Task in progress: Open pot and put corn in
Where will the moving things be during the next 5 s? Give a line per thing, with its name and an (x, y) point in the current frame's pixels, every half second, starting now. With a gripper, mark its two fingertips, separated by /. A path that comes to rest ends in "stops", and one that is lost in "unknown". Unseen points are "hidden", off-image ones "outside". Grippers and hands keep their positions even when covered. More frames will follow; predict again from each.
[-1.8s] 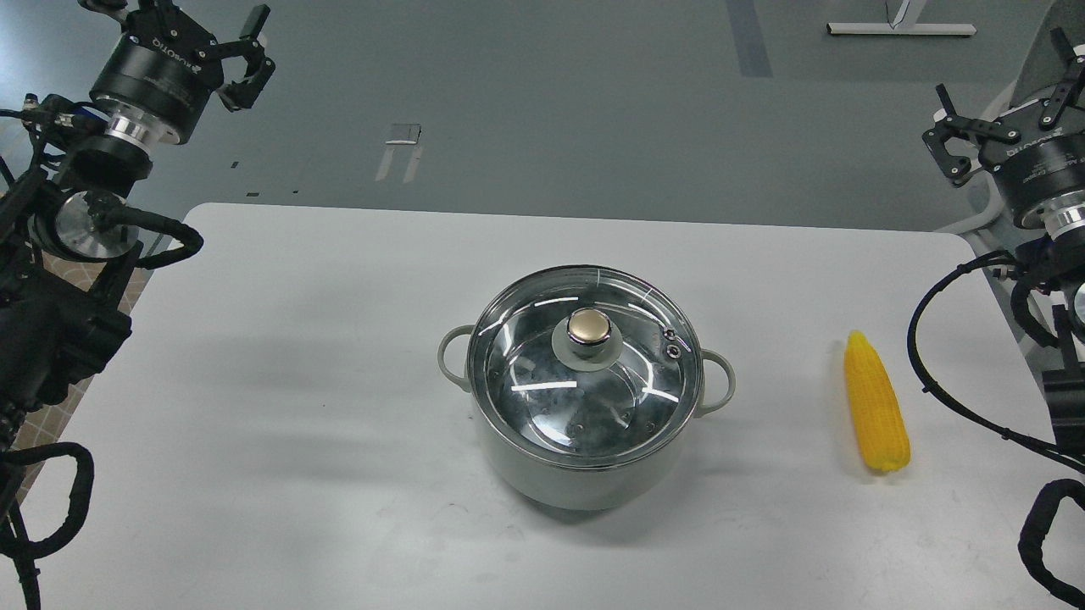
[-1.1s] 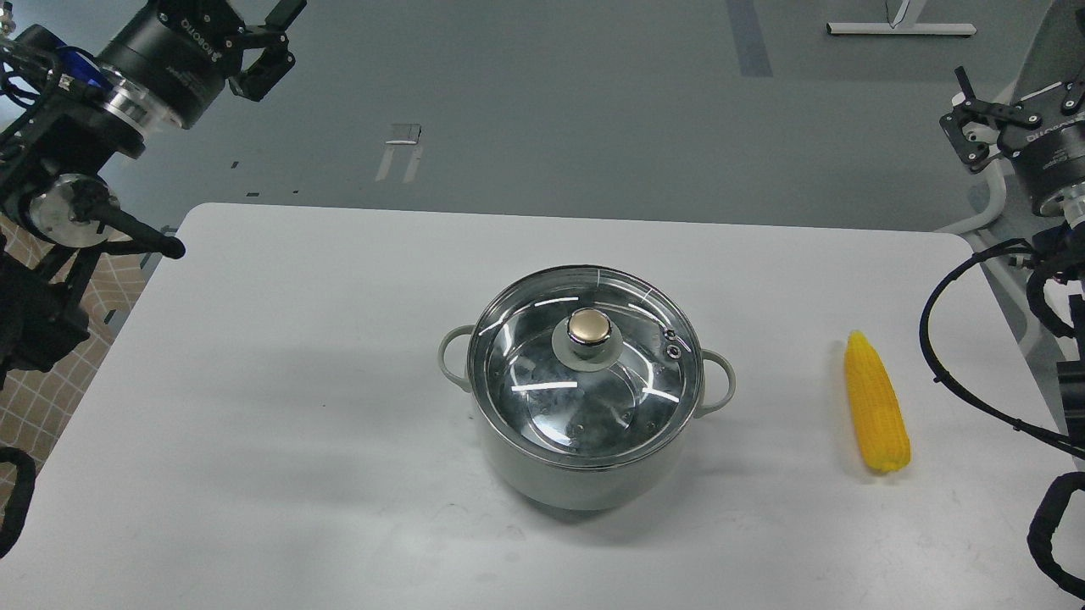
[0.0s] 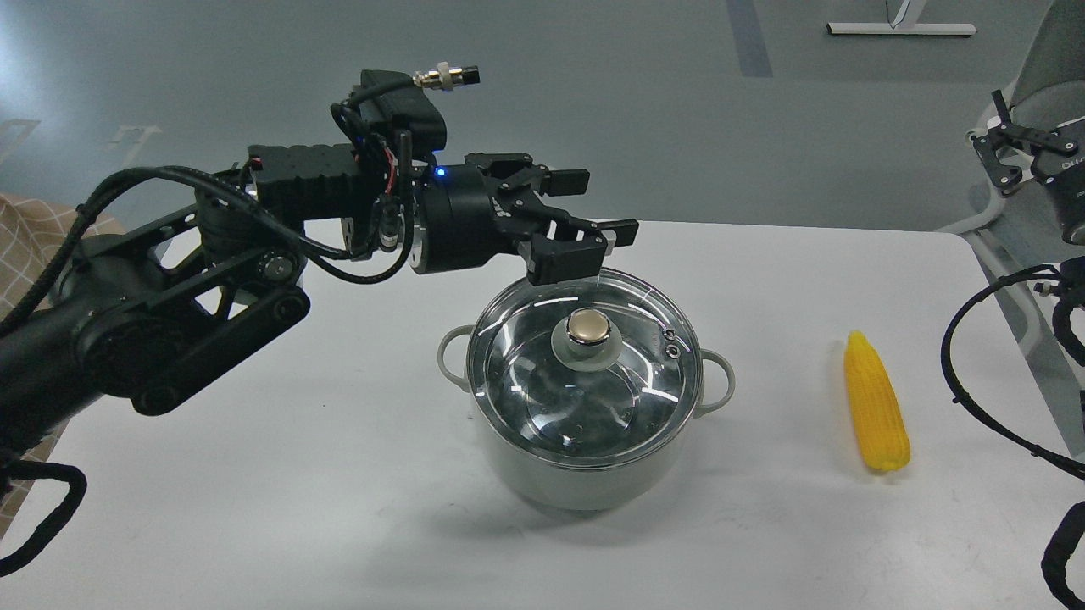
glass pot lid: (585, 364) (585, 364) (585, 364) (562, 339) (520, 290) (477, 241) (335, 234) (283, 302) (232, 371) (226, 390) (232, 396)
robot's left gripper: (627, 221)/(584, 182) (644, 352)/(616, 301) (613, 345)/(584, 300) (608, 346)/(584, 311) (603, 334)/(588, 312) (554, 224)/(536, 202) (319, 207)/(299, 195) (221, 312)/(199, 305) (220, 351)/(196, 345) (230, 359)/(205, 353) (244, 364)/(196, 355)
robot's right gripper: outside/(998, 90) outside/(1009, 108) outside/(1007, 110) outside/(1003, 109) outside/(1003, 109) outside/(1000, 113) outside/(996, 116) outside/(995, 120) outside/(990, 122) outside/(980, 128) outside/(981, 132)

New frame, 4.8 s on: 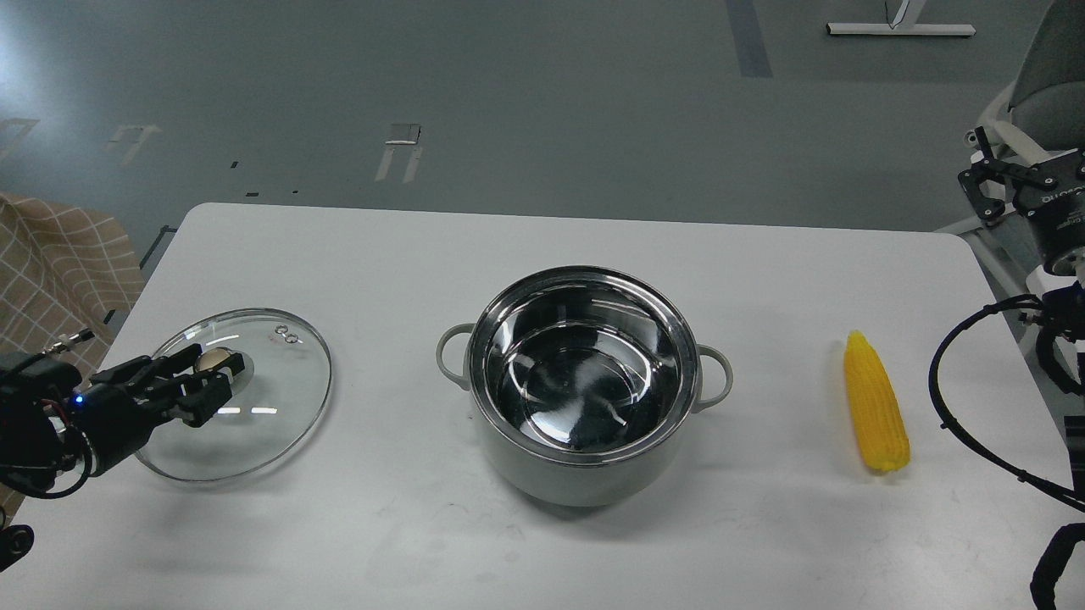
yellow corn cob: (876, 405) (876, 405) (876, 405) (876, 405) (876, 405) (875, 405) (870, 405) (860, 405) (740, 371) (620, 338) (577, 346)
robot's left gripper: (242, 365)/(195, 356) (232, 284)/(176, 276) outside/(119, 23) outside outside outside outside stops
robot's right gripper: outside/(982, 127) outside/(996, 137) outside/(1055, 148) (888, 216)/(956, 231) (864, 344)/(937, 344) (858, 385)/(924, 389) (844, 378)/(905, 381) (846, 390)/(854, 391) (853, 276)/(853, 276) (593, 240)/(593, 240) (557, 332)/(583, 321)

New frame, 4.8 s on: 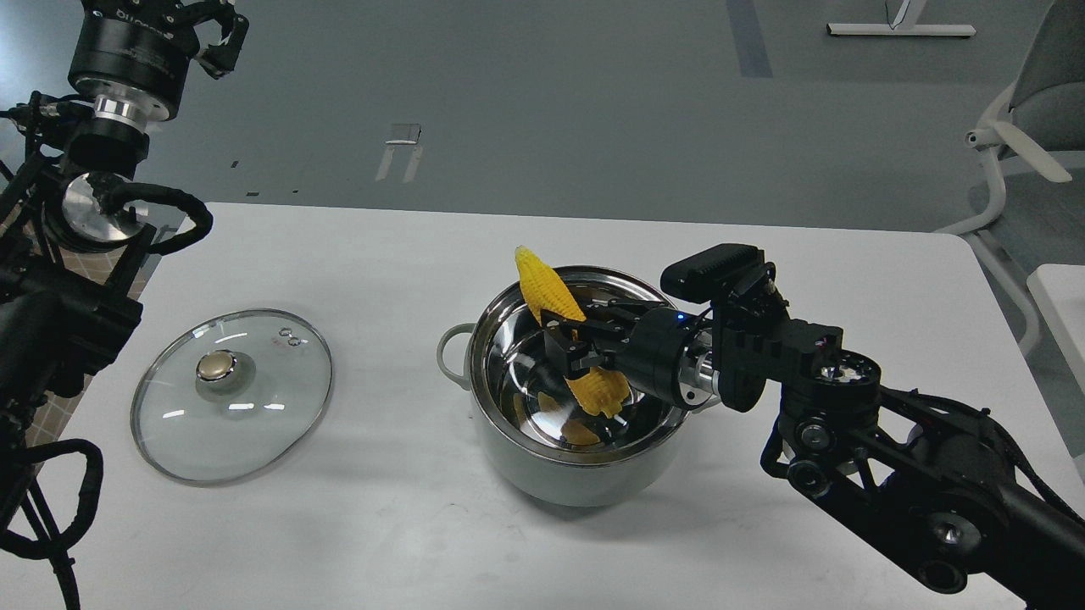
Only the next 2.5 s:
yellow corn cob: (571, 334) (590, 374) (598, 387) stops
robot's right gripper: (547, 318)/(553, 316) (554, 352)/(613, 328) (554, 253)/(621, 235) outside outside outside

